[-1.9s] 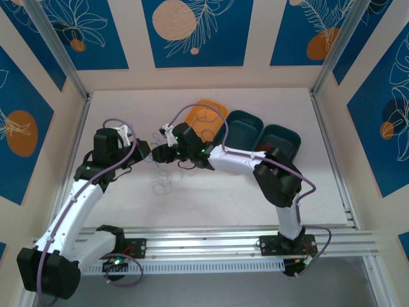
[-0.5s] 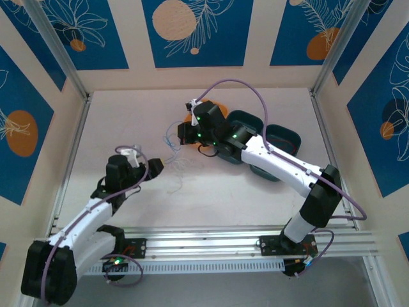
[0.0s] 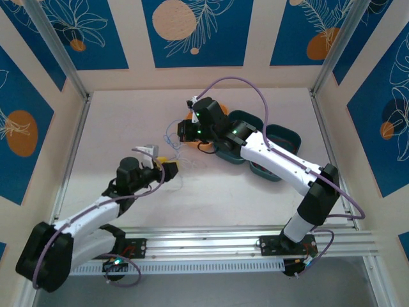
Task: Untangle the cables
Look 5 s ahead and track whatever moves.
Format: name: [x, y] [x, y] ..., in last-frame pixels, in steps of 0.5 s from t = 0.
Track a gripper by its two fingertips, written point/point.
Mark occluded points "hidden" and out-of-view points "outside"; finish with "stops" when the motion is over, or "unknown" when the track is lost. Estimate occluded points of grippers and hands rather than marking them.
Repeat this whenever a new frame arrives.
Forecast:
blue cable: [174, 139] [176, 136] [208, 128] [234, 123] [256, 119] [273, 115] [296, 110] [318, 106] [246, 102] [224, 84] [206, 96]
white cable: [179, 161] [178, 159] [162, 155] [158, 160] [155, 163] [149, 168] [142, 174] [135, 181] [133, 170] [134, 166] [134, 166]
white cable: [176, 176] [176, 175] [158, 184] [155, 184] [154, 184] [153, 184] [152, 185] [150, 185] [144, 181] [141, 179] [141, 179]
white cable: [186, 164] [189, 163] [170, 166] [166, 166] [165, 166] [165, 166] [164, 167] [164, 167] stops
robot's left gripper: [167, 160]/[178, 162] [168, 151]/[168, 151] [139, 159]/[139, 159] [130, 170]/[130, 170] [125, 174]/[125, 174] [123, 175]/[123, 175] [119, 179]/[119, 179] [121, 179]/[121, 179] [123, 160]/[123, 160] [127, 154]/[127, 154] [128, 153]/[128, 153]
robot's right gripper: [180, 129]/[180, 129] [187, 129]/[187, 129] [242, 110]/[243, 110] [270, 104]/[270, 104] [307, 99]/[308, 99] [318, 94]/[318, 94] [337, 84]/[338, 84] [334, 77]/[334, 77] [258, 60]/[258, 60] [227, 49]/[228, 49] [214, 56]/[214, 56]

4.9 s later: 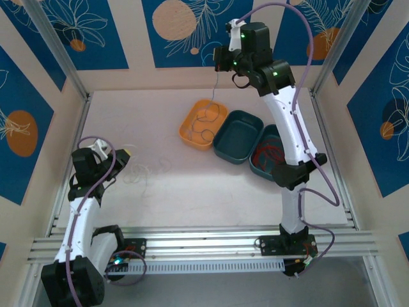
blue cable: [207, 93] [204, 107] [203, 117] [203, 127] stops
robot's right gripper: [217, 53]/[217, 53] [208, 69]/[208, 69] [212, 89]/[212, 89] [214, 109]/[214, 109] [211, 107]/[217, 108] [211, 111]/[217, 112] [208, 131]/[210, 131] [207, 135]/[208, 134] [209, 132]/[209, 131] [208, 123]/[210, 122] [203, 117]/[210, 117]

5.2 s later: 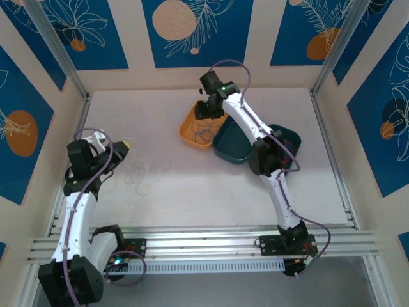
white cable: [134, 160] [144, 151] [170, 140] [174, 140] [175, 141] [187, 140] [208, 138] [219, 135] [213, 129] [206, 124] [204, 123]
white cable: [140, 175] [149, 166] [174, 155] [182, 172] [183, 181] stops
robot's left gripper: [129, 145]/[129, 145] [138, 138]/[138, 138] [163, 127]/[163, 127] [168, 129]/[168, 129] [168, 130]/[168, 130] [156, 133]/[157, 133] [145, 145]/[146, 145] [148, 154]/[149, 154] [150, 157]/[151, 157] [152, 155]/[165, 153] [182, 151]/[192, 156]
robot's right gripper: [199, 117]/[209, 116] [188, 134]/[199, 130] [183, 158]/[191, 153] [171, 146]/[178, 141] [174, 142]/[174, 142] [187, 148]/[188, 148] [220, 136]/[220, 136] [223, 111]/[223, 111] [215, 105]/[216, 105] [213, 101]/[214, 101] [208, 99]/[209, 99]

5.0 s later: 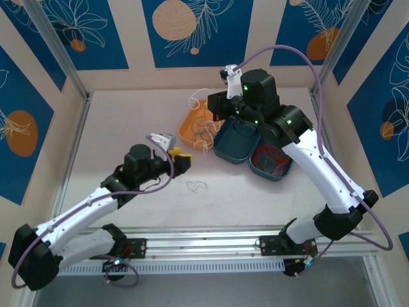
white cable: [204, 123] [201, 123] [200, 122] [201, 118] [213, 120] [243, 113] [236, 123] [246, 116] [242, 120] [238, 127] [236, 133]
robot's left gripper: [182, 151]/[191, 156] [195, 153]/[205, 160] [201, 149]/[211, 156] [194, 148]/[194, 148] [177, 147]/[177, 147] [169, 143]/[173, 143] [160, 145]/[172, 143] [142, 149]/[160, 147] [140, 152]/[159, 150] stops
robot's right gripper: [209, 99]/[209, 99] [204, 99]/[204, 99] [201, 98]/[201, 98] [208, 95]/[209, 95] [248, 93]/[248, 93] [262, 93]/[263, 93] [258, 84]/[258, 84] [248, 84]/[248, 84] [249, 95]/[250, 95] [249, 108]/[250, 108] [246, 126]/[246, 126]

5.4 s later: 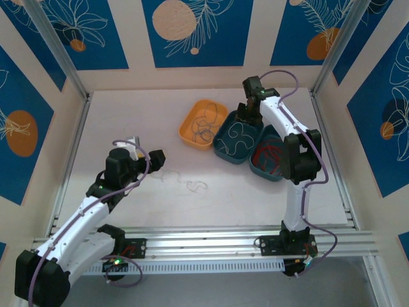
white cable: [183, 181] [183, 181] [183, 181] [183, 181] [184, 177] [188, 172] [194, 156] [213, 135] [232, 130] [236, 133] [238, 136]
robot's left gripper: [141, 155]/[161, 152] [136, 157]/[157, 152] [128, 168]/[147, 157] [125, 175]/[142, 161] [126, 176]/[143, 162] [129, 175]/[145, 161] [131, 172]/[146, 159] stops
robot's right gripper: [241, 121]/[247, 123] [232, 119]/[244, 122] [189, 160]/[200, 157] [185, 185]/[195, 178] [187, 177]/[190, 174] [193, 169]/[193, 169] [199, 151]/[199, 150] [219, 129]/[219, 129] [243, 115]/[243, 115] [244, 122]/[244, 122] [243, 130]/[244, 130]

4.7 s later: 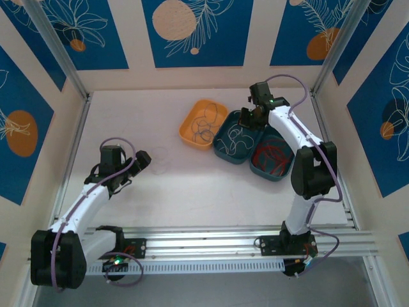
white cable: [159, 161] [159, 161] [159, 161] [159, 161] [159, 161] [159, 161] [162, 164] [166, 166] [173, 157] [189, 140] [208, 125]
robot's left gripper: [131, 172]/[146, 158] [131, 172]/[146, 159] [131, 172]/[146, 159] [130, 172]/[146, 159] [126, 177]/[141, 162] [126, 178]/[141, 163] [126, 179]/[141, 164] [129, 176]/[145, 163] [140, 165]/[152, 154] [152, 153]/[165, 147] [173, 149]/[187, 153]
robot's right gripper: [244, 125]/[244, 125] [242, 131]/[246, 132] [240, 127]/[249, 129] [193, 143]/[203, 140] [165, 166]/[176, 162] [165, 167]/[174, 165] [170, 167]/[170, 167] [176, 164]/[177, 164] [187, 150]/[188, 150] [202, 130]/[202, 130] [224, 116]/[224, 116]

